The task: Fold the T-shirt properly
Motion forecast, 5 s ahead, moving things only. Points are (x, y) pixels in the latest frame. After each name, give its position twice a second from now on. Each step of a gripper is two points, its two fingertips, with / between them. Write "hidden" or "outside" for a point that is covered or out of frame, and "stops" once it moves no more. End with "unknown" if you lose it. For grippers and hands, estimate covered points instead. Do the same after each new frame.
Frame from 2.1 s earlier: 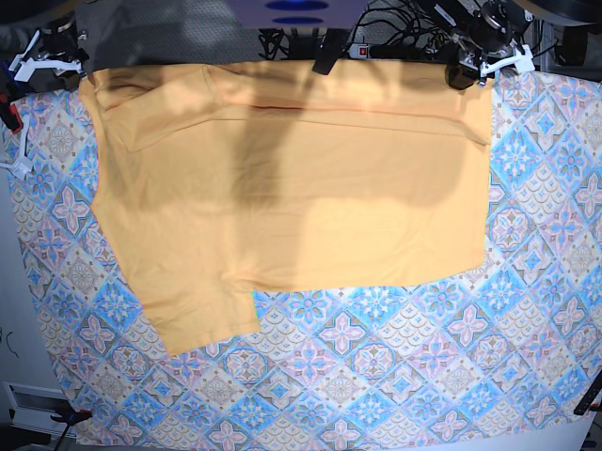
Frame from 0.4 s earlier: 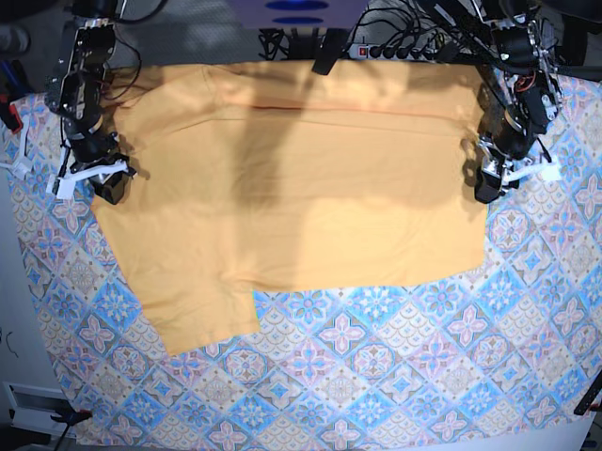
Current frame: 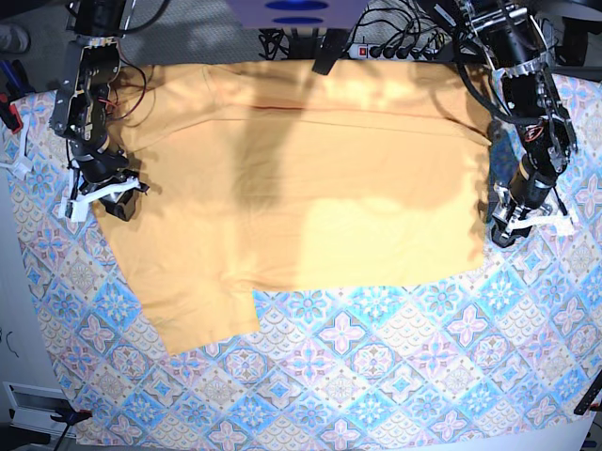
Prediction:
robot's left gripper: (495, 229)/(487, 240) (489, 244)/(480, 255) (490, 242)/(480, 253) (477, 246)/(467, 255) (480, 249)/(469, 258) (475, 247)/(474, 248) (465, 239)/(465, 240) (466, 239)/(466, 239) (477, 247)/(468, 254) (474, 237)/(465, 244) (471, 237)/(462, 244)
robot's right gripper: (136, 208)/(129, 205) (137, 202)/(130, 199) (137, 202)/(130, 199) (137, 200)/(130, 197) (141, 199)/(134, 195) (141, 199)/(133, 195) (141, 199)/(134, 196) (141, 198)/(134, 195) stops

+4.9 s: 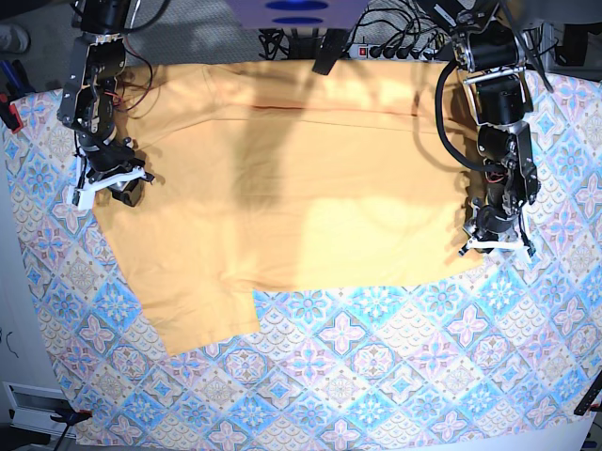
yellow T-shirt: (285, 185) (285, 185) (285, 185) (285, 184) (284, 183) (284, 183) (284, 183) (283, 178) (281, 172) (279, 166) (278, 166)
robot's left gripper: (474, 236)/(465, 243) (464, 237)/(456, 245) (456, 234)/(455, 235) (459, 228)/(458, 228) (458, 231)/(457, 232) (456, 220)/(455, 220) (457, 219)/(456, 220) (457, 220)/(456, 221) (457, 221)/(456, 222) (463, 216)/(462, 217) (469, 210)/(468, 211)
robot's right gripper: (143, 194)/(136, 191) (142, 194)/(135, 191) (143, 194)/(135, 190) (148, 196)/(141, 193) (124, 245)/(110, 237) (145, 268)/(122, 257) (139, 254)/(114, 247) (133, 247)/(130, 246) (124, 246)/(123, 245) (101, 215)/(100, 215) (97, 243)/(96, 242)

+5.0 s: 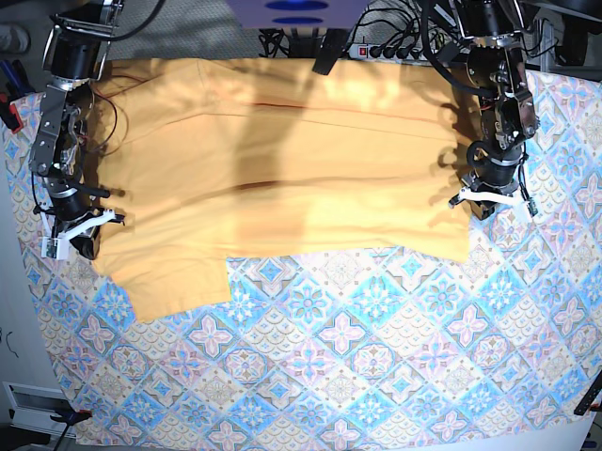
yellow T-shirt: (278, 166) (278, 166) (278, 166) (278, 166) (278, 166) (278, 166) (278, 166) (277, 165) (277, 163) (277, 155) (276, 148)
robot's left gripper: (469, 210)/(468, 211) (473, 241)/(467, 246) (481, 247)/(466, 261) (453, 260)/(436, 273) (456, 250)/(440, 263) (465, 236)/(449, 251) (446, 237)/(430, 250) (435, 234)/(434, 235) (449, 232)/(448, 233) (467, 231)/(465, 232) (464, 216)/(462, 217)
robot's right gripper: (97, 243)/(96, 242) (101, 226)/(100, 225) (101, 226)/(100, 226) (101, 227)/(100, 226) (101, 227)/(100, 227) (101, 227)/(100, 227) (101, 224)/(100, 224) (101, 224)/(100, 224) (102, 224)/(100, 224) (92, 218)/(91, 218) (87, 207)/(85, 207)

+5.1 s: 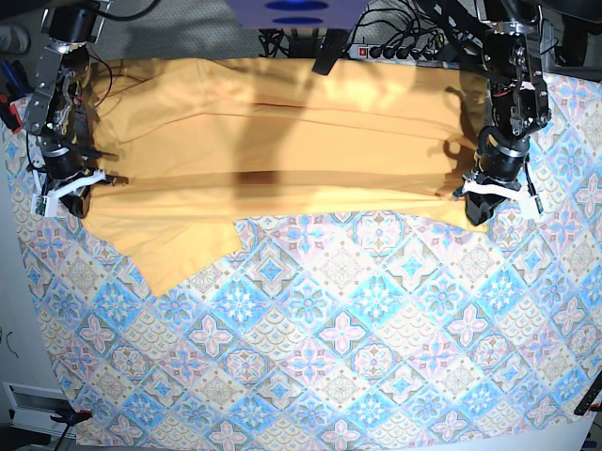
yellow T-shirt: (276, 148) (273, 138) (272, 132) (270, 131) (269, 129) stops
robot's left gripper: (464, 216)/(463, 216) (464, 193)/(462, 194) (466, 180)/(465, 181) (460, 159)/(458, 159) (466, 127)/(463, 128) (478, 141)/(448, 149) (453, 176)/(425, 190) (438, 152)/(411, 165) (458, 140)/(432, 155) stops
robot's right gripper: (87, 205)/(86, 205) (90, 186)/(89, 186) (92, 173)/(91, 173) (93, 173)/(92, 173) (101, 172)/(100, 171) (100, 172)/(99, 171) (100, 173)/(99, 173) (100, 173)/(99, 173) (99, 186)/(98, 186) (64, 177)/(54, 170) (123, 231)/(108, 228)

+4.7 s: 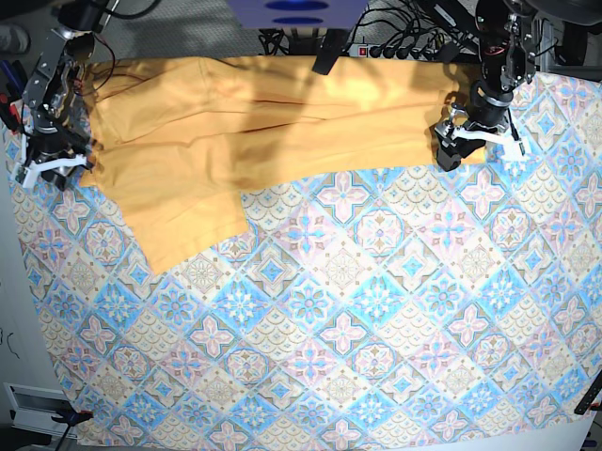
yellow T-shirt: (265, 130) (265, 130) (265, 130) (265, 129) (266, 126) (271, 123) (277, 118) stops
robot's right gripper: (74, 183)/(62, 176) (144, 229)/(129, 227) (158, 231)/(139, 229) (155, 223)/(151, 223) (132, 217)/(131, 217) (110, 182)/(109, 182) (104, 156)/(103, 156) (107, 131)/(106, 131) (106, 127)/(100, 126) (110, 150)/(96, 148) (147, 147)/(147, 147)

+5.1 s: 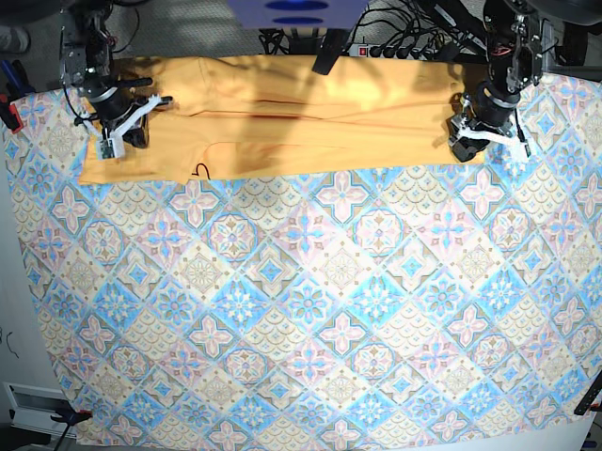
yellow T-shirt: (281, 116) (281, 116) (281, 116) (281, 116) (281, 116) (281, 116) (281, 116) (281, 116) (280, 116) (281, 119) (296, 128)
robot's left gripper: (457, 147)/(447, 152) (463, 140)/(451, 144) (485, 114)/(468, 116) (505, 130)/(474, 134) (496, 121)/(465, 125) (489, 118)/(458, 123) (472, 121)/(441, 125) (467, 117)/(435, 119) (453, 113)/(421, 114) (438, 109)/(434, 109) (465, 139)/(461, 140)
robot's right gripper: (146, 137)/(146, 137) (171, 129)/(171, 129) (174, 136)/(174, 136) (175, 138)/(175, 138) (177, 139)/(177, 139) (177, 139)/(177, 139) (177, 139)/(177, 139) (178, 139)/(177, 139) (181, 141)/(181, 141) (182, 143)/(181, 143) (189, 146)/(189, 146)

